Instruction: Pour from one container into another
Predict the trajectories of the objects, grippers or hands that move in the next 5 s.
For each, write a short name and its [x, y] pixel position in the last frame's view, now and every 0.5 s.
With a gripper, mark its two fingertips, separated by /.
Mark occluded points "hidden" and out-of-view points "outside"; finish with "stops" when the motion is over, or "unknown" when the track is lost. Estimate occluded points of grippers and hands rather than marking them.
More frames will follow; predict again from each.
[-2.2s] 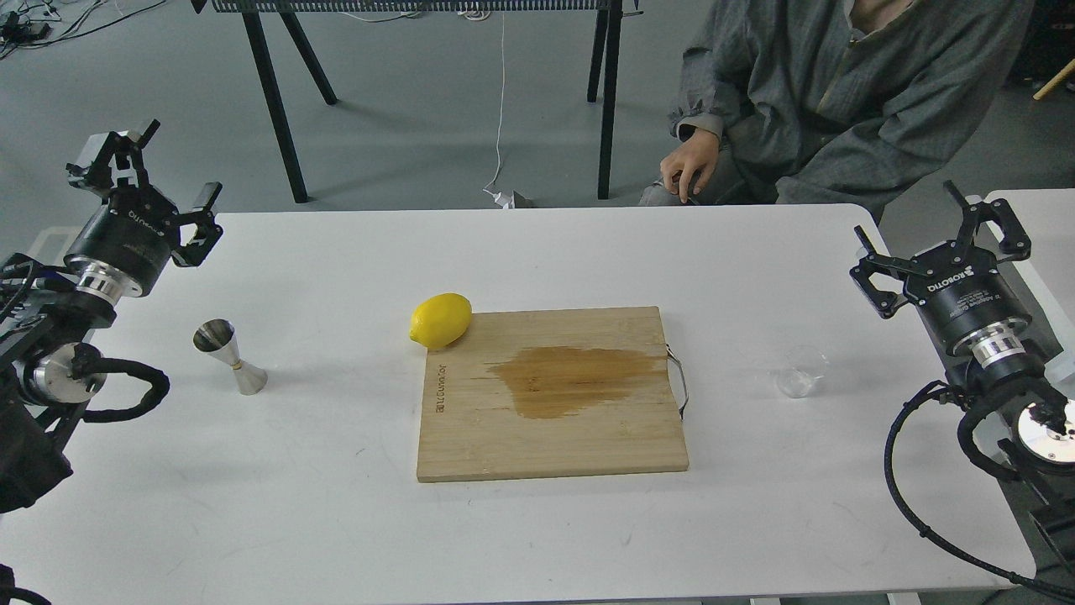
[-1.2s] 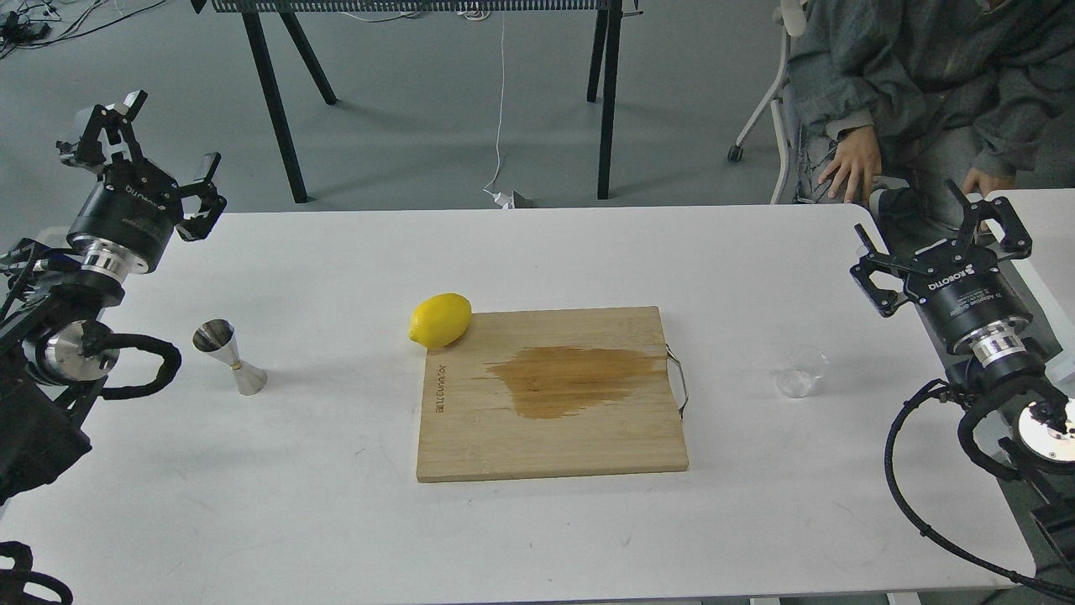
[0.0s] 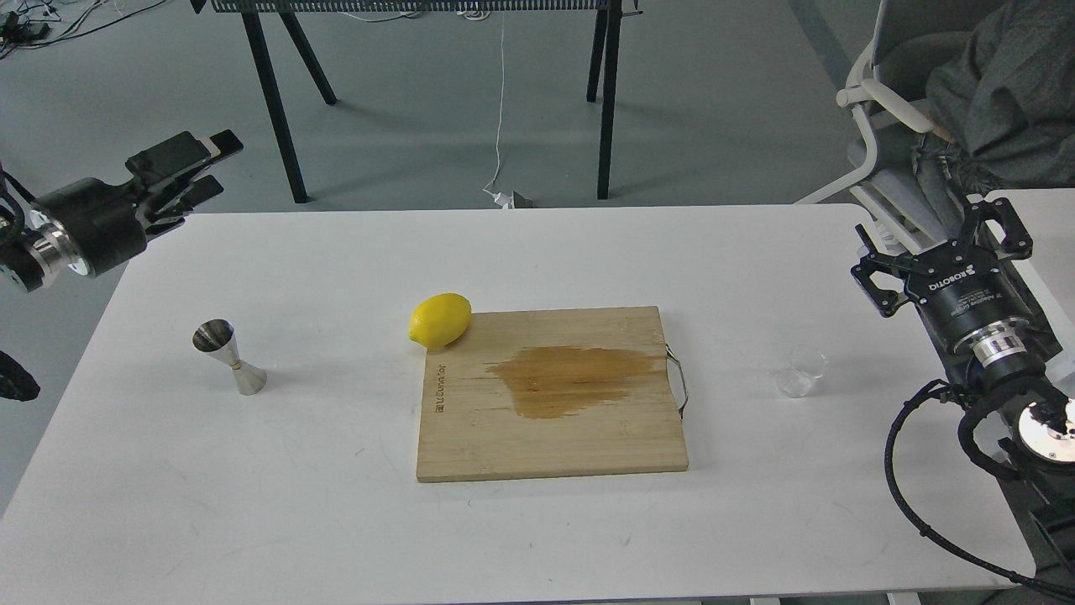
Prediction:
robot's left gripper: [235, 143]/[217, 182] [235, 182]/[186, 187] [218, 247]/[163, 246] [211, 308]/[155, 308] [230, 340]/[176, 339] [246, 363]/[193, 364] [253, 372]/[200, 375] [272, 355]/[220, 358] [283, 350]/[231, 354] [287, 338]/[237, 343] [283, 336]/[238, 341]

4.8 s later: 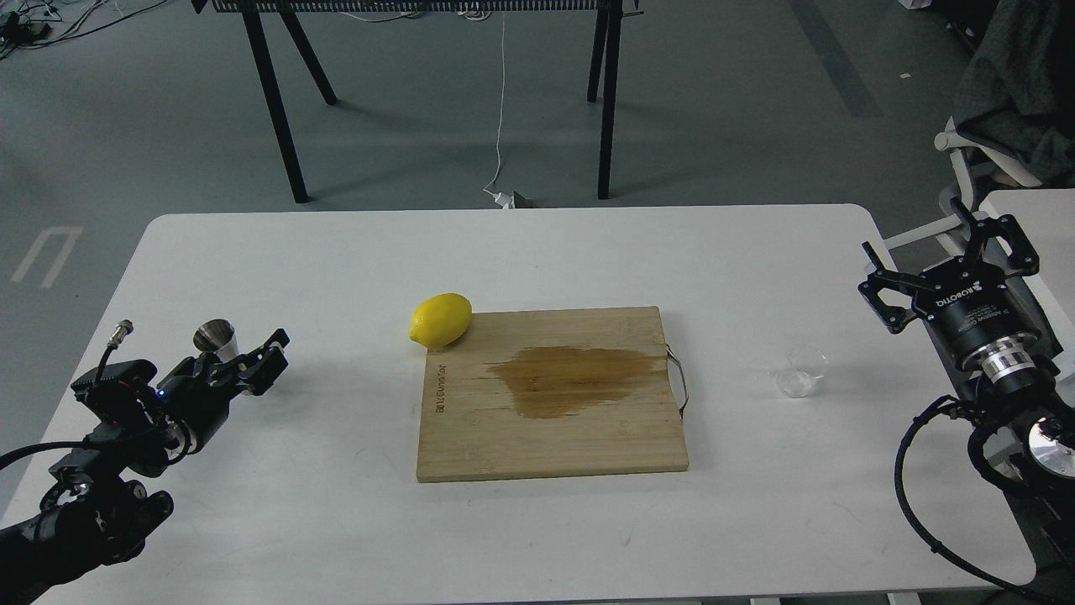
steel jigger: [232, 356] [232, 356] [237, 356] [242, 355] [237, 351] [248, 248] [433, 172] [545, 270] [524, 314] [544, 326] [544, 338]
robot's left gripper: [285, 338]/[238, 343] [282, 336]/[241, 340] [277, 345]/[249, 347] [270, 345]/[256, 346] [261, 343]/[256, 344] [274, 245]/[269, 245] [443, 162]/[438, 160] [572, 271]/[568, 268] [547, 318]/[543, 314] [570, 331]/[566, 327] [575, 345]/[564, 337]
robot's right gripper: [955, 202]/[873, 241] [955, 202]/[873, 242] [955, 203]/[873, 243] [954, 207]/[873, 246] [954, 206]/[873, 246] [961, 195]/[878, 234] [966, 194]/[883, 235] [985, 198]/[902, 241] [983, 205]/[901, 247] stops

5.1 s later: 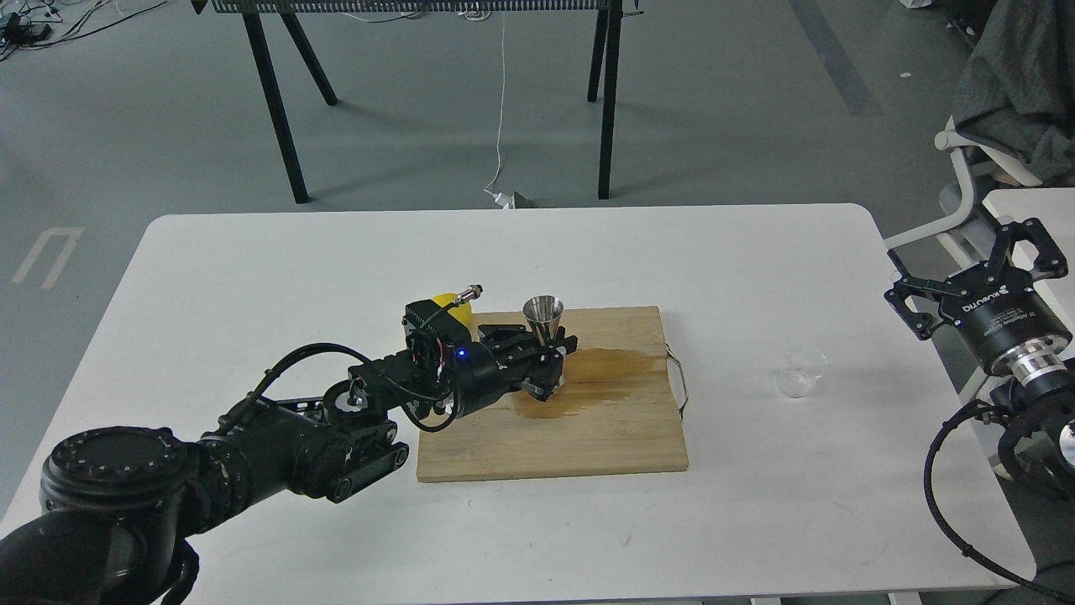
steel jigger: [544, 339] [547, 350] [550, 360] stops
robot's left gripper: [576, 347]/[563, 337] [577, 359]/[557, 344] [582, 366]/[543, 335] [584, 370]/[545, 338] [602, 387]/[563, 353] [589, 382]/[549, 350] [583, 380]/[543, 348] [553, 379]/[513, 349] [537, 386]/[499, 356] [476, 377]/[439, 349] [415, 283]/[381, 284]

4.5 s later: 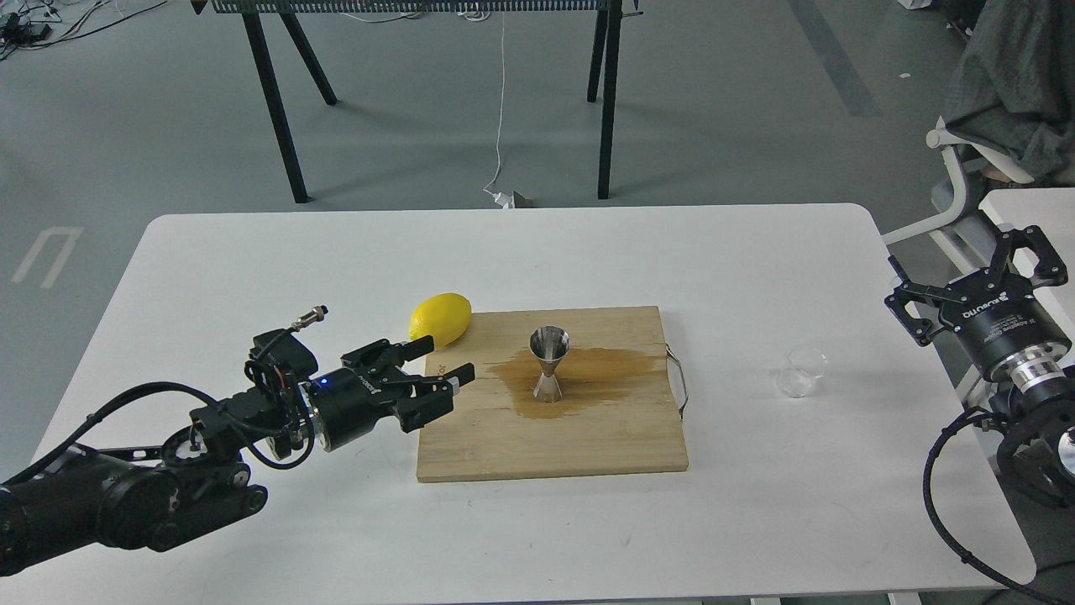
robot's left gripper: [472, 375]/[435, 347] [414, 280]/[381, 281] [368, 174]/[372, 223] [289, 92]/[330, 157] [303, 102]/[344, 167] [301, 109]/[341, 173] [299, 116]/[338, 180] [297, 124]/[336, 187] [293, 132]/[332, 195] stops
robot's right gripper: [980, 215]/[899, 255] [976, 205]/[894, 246] [971, 224]/[884, 249] [944, 301]/[864, 322] [899, 360]/[828, 381] [882, 375]/[814, 396] [859, 376]/[794, 396] [856, 373]/[792, 392] [853, 369]/[789, 387] [841, 365]/[785, 380] [835, 359]/[786, 372]

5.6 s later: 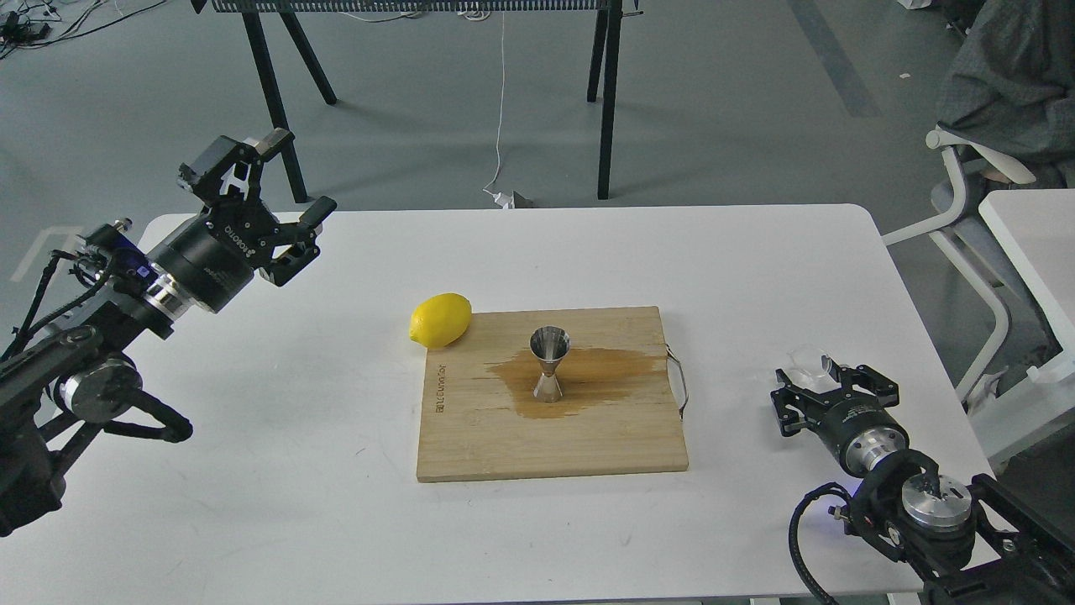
small clear glass cup: [805, 373] [798, 353] [784, 318] [742, 283] [651, 258] [595, 261] [575, 280] [560, 301] [550, 309] [540, 317] [540, 319]
robot's right gripper: [826, 360]/[786, 372] [817, 360]/[788, 368] [802, 337]/[775, 346] [755, 260]/[730, 278] [657, 236]/[640, 262] [598, 231]/[590, 261] [576, 249]/[575, 279] [558, 271]/[564, 300] [543, 286]/[553, 312] [528, 286]/[541, 309] [528, 289]/[542, 311]

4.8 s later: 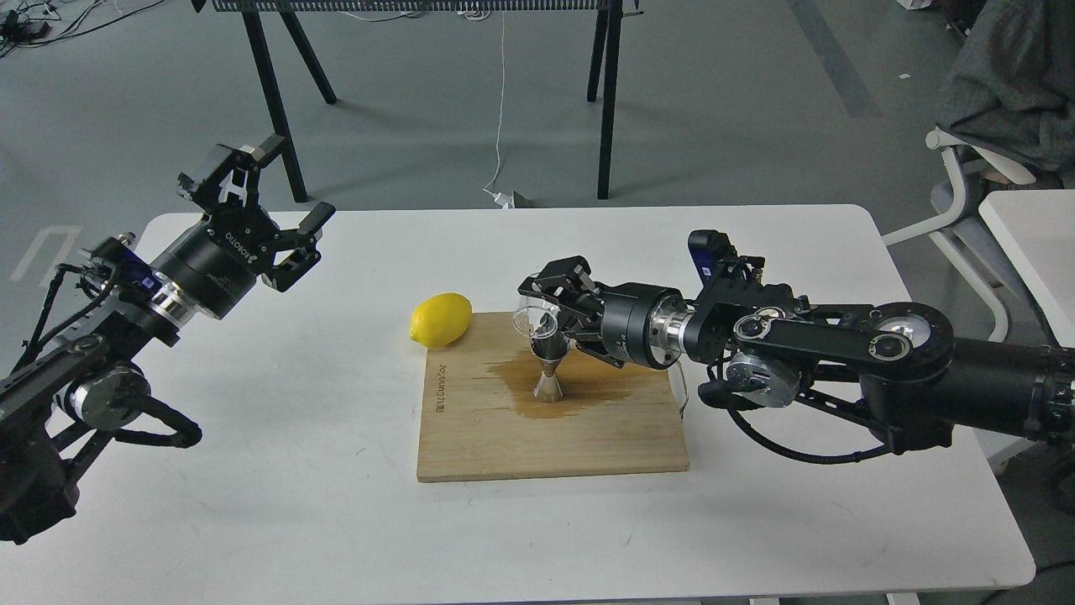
small clear glass cup: [539, 318] [542, 320] [546, 321] [549, 320] [553, 317] [556, 320] [550, 315] [550, 311] [575, 269] [701, 222] [835, 298]
robot's right gripper: [527, 288]/[540, 310] [530, 294]/[545, 315] [537, 294]/[552, 315] [542, 293]/[558, 312] [547, 290]/[563, 308] [543, 299]/[561, 314] [536, 296]/[555, 310] [535, 296]/[555, 309] [549, 252]/[563, 273] [696, 192]/[680, 221] [848, 272]/[816, 284]

